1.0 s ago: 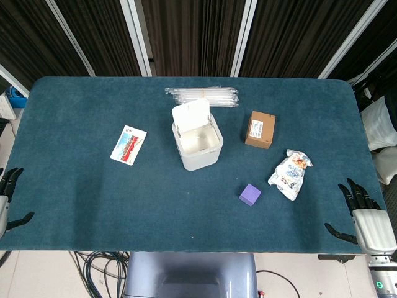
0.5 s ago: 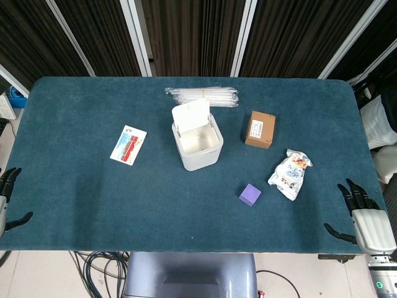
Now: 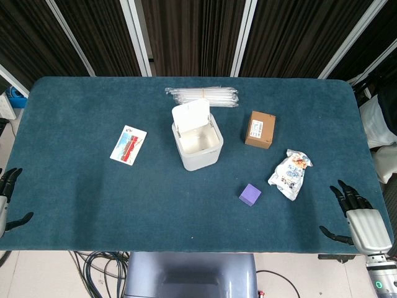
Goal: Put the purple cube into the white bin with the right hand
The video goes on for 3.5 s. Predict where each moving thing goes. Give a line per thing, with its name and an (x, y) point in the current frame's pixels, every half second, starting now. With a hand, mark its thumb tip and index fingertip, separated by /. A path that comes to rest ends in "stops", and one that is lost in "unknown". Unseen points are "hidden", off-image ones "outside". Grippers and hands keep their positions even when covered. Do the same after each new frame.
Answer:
purple cube: (250, 195) (250, 195) (250, 195) (251, 193) (243, 168) (220, 139) (191, 137) (195, 143)
right hand: (320, 227)/(330, 186) (288, 214)/(278, 175) (259, 217)/(239, 188) (247, 199)/(239, 185) (240, 174)/(235, 158) (215, 144)/(211, 129) (187, 144)/(179, 124) (193, 156)/(178, 123)

